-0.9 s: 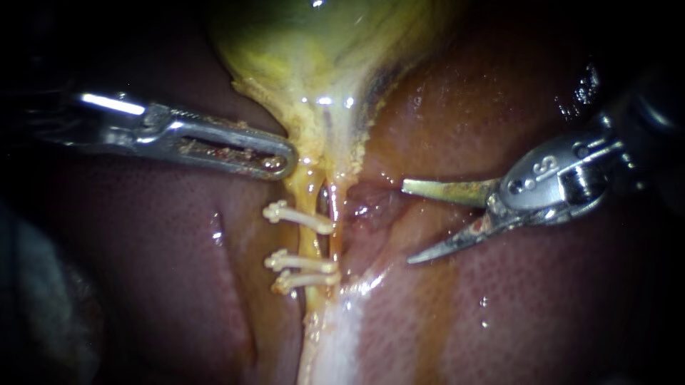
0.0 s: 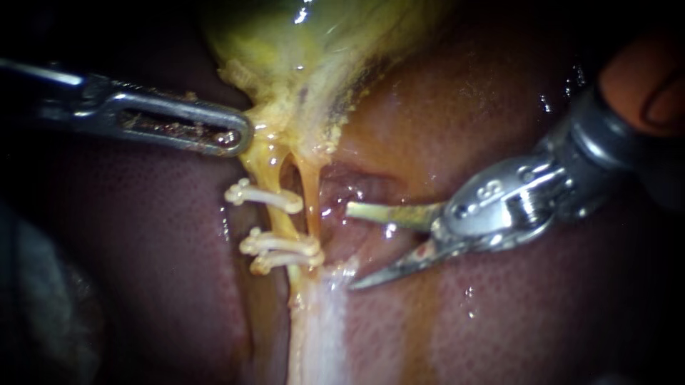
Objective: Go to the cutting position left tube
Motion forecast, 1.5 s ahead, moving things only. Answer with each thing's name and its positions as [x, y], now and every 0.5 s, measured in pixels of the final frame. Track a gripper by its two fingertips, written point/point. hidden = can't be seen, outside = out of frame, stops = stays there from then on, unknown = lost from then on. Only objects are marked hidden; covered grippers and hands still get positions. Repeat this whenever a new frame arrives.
right scissors gripper: [348, 209]/[350, 287] [299, 226]/[291, 295] [285, 207]/[276, 269] [240, 216]/[239, 277]

